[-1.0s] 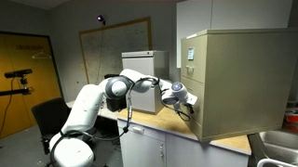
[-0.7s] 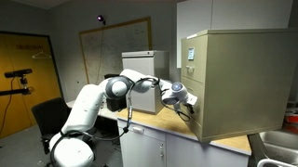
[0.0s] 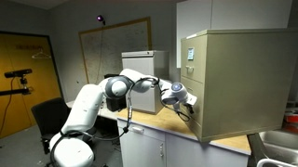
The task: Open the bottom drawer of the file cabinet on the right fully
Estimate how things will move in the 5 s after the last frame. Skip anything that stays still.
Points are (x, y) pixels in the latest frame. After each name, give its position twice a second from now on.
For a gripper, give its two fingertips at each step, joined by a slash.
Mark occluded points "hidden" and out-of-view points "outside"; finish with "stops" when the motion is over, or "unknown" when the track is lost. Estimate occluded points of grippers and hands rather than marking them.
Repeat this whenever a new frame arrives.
beige metal file drawer: (192, 101) (190, 102) (186, 103) (182, 105) (174, 107) (169, 108) stops
gripper: (191, 109)/(191, 109) (190, 109)/(190, 109) (182, 110)/(182, 109) (170, 112)/(170, 111) (152, 115)/(152, 114) (139, 119)/(138, 116) (139, 123)/(138, 115) (140, 124)/(138, 114) (140, 123)/(137, 114) (140, 120)/(136, 113) (141, 118)/(136, 112)

